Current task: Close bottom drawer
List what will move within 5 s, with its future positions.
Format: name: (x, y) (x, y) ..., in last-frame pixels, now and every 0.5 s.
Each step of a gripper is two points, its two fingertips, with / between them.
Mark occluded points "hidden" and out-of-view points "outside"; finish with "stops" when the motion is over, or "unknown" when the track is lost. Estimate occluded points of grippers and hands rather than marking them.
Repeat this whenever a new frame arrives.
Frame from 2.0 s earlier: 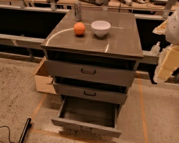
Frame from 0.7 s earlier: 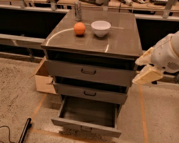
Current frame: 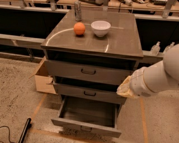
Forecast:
robot gripper with yellow fingers: (118, 90)/(117, 93) (106, 100)/(105, 103) (101, 105)/(101, 109) (100, 109)/(100, 113) (100, 118)/(99, 121) (100, 127)/(99, 129) (98, 133)/(98, 135) (99, 133)/(98, 135) (99, 132)/(99, 135) (99, 133)/(99, 136) (99, 135)/(99, 137)

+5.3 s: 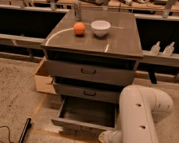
gray drawer with black handle: (88, 116) (88, 116) (88, 116) (88, 114) (88, 113) (89, 110) (89, 108) (89, 106) (90, 104) (90, 103) (90, 103)
robot gripper with yellow fingers: (99, 136)/(99, 138) (99, 134)/(99, 137) (99, 132)/(98, 135) (99, 130)/(98, 131) (100, 126)/(98, 128) (100, 123)/(99, 124) (100, 119)/(99, 120) (100, 115)/(99, 117) (100, 112)/(98, 113) (100, 110)/(99, 112) (100, 112)/(99, 113)

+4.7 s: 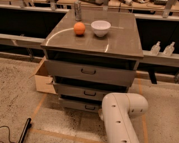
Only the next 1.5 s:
robot gripper with yellow fingers: (100, 109)/(99, 111) (100, 113)/(99, 114) (100, 118)/(99, 120) (99, 122)/(98, 124)

